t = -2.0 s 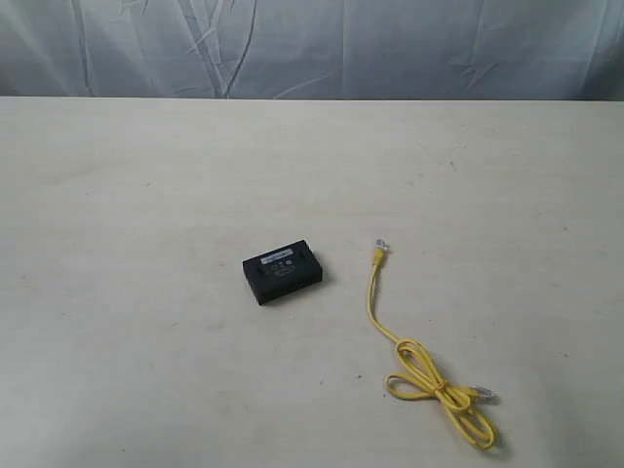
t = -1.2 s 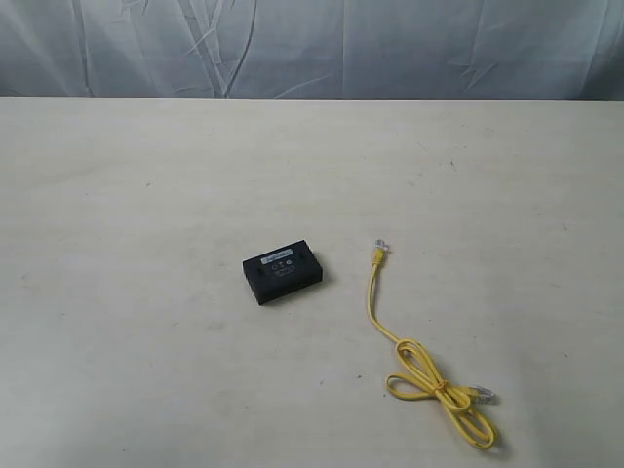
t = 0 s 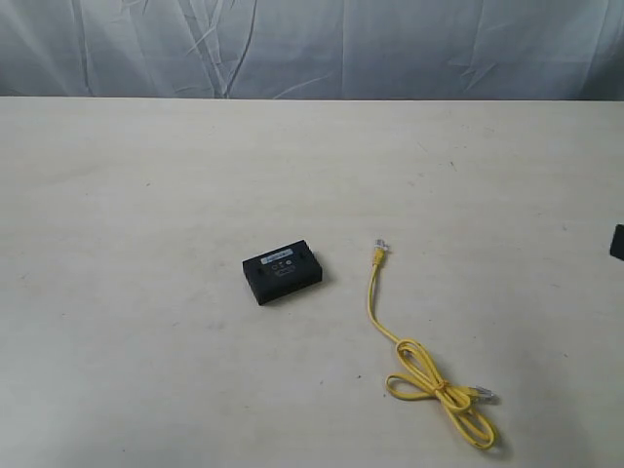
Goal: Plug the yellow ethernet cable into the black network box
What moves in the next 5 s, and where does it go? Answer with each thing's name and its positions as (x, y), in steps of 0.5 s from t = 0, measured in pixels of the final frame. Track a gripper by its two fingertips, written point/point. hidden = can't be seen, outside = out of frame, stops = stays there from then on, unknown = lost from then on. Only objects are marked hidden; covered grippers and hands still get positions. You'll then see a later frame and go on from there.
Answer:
yellow ethernet cable: (431, 374) (431, 374) (431, 374) (431, 374) (450, 363) (481, 344) (492, 331) (498, 324) (492, 326) (463, 340) (455, 344)
robot's left gripper: outside outside outside outside outside outside outside outside (41, 129)/(41, 129) (256, 228)/(256, 228) (267, 261)/(267, 261)
robot's right gripper: outside (437, 263)/(437, 263) (370, 257)/(370, 257) (363, 259)/(391, 266) (368, 277)/(394, 283) (383, 270)/(386, 270) (381, 272)/(384, 271) (387, 273)/(389, 272) (378, 283)/(380, 281) (346, 327)/(348, 326) (336, 335)/(338, 333)

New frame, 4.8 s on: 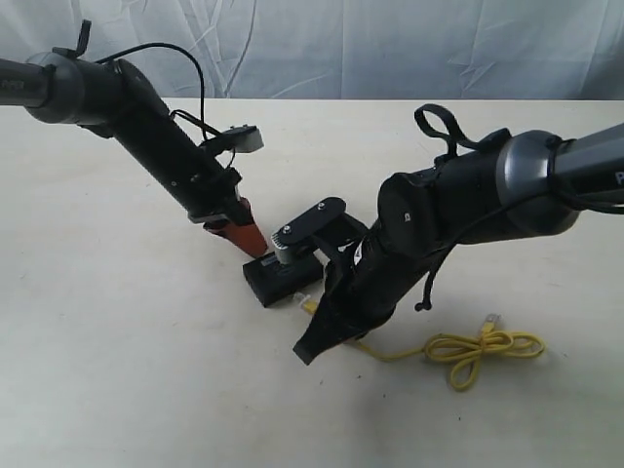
yellow ethernet cable: (453, 345) (458, 343) (453, 337) (458, 335) (468, 334) (469, 329) (463, 324) stops
robot's left gripper: (266, 256)/(266, 257) (264, 254)/(264, 254) (275, 270)/(276, 270) (274, 273)/(274, 273) stops
robot's right gripper: (331, 332)/(333, 330) (337, 329)/(339, 327) (332, 320)/(334, 318) (340, 330)/(341, 328) (353, 321)/(354, 319) (351, 322)/(352, 320) (346, 321)/(347, 319) (340, 321)/(342, 319) (344, 320)/(345, 318) (342, 316)/(344, 314) (342, 315)/(343, 313)

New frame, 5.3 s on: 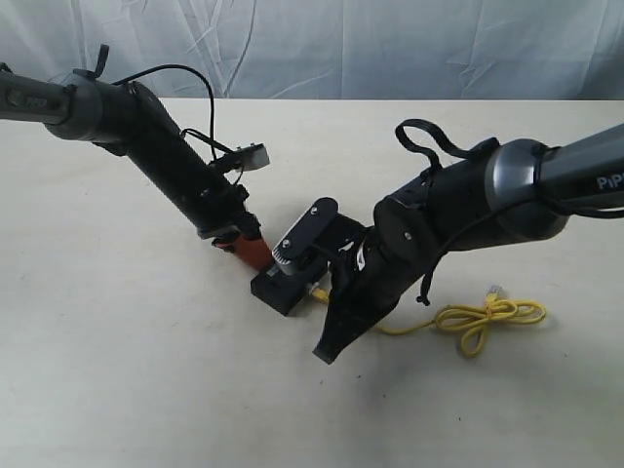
robot's left gripper: (272, 276)/(272, 276) (235, 248)/(236, 248) (74, 92)/(75, 92) outside outside outside outside outside outside outside outside
robot's right gripper: (341, 315)/(343, 313) (314, 318)/(346, 291) (456, 213)/(457, 213) (556, 202)/(557, 202) (608, 182)/(608, 182) outside outside outside stops

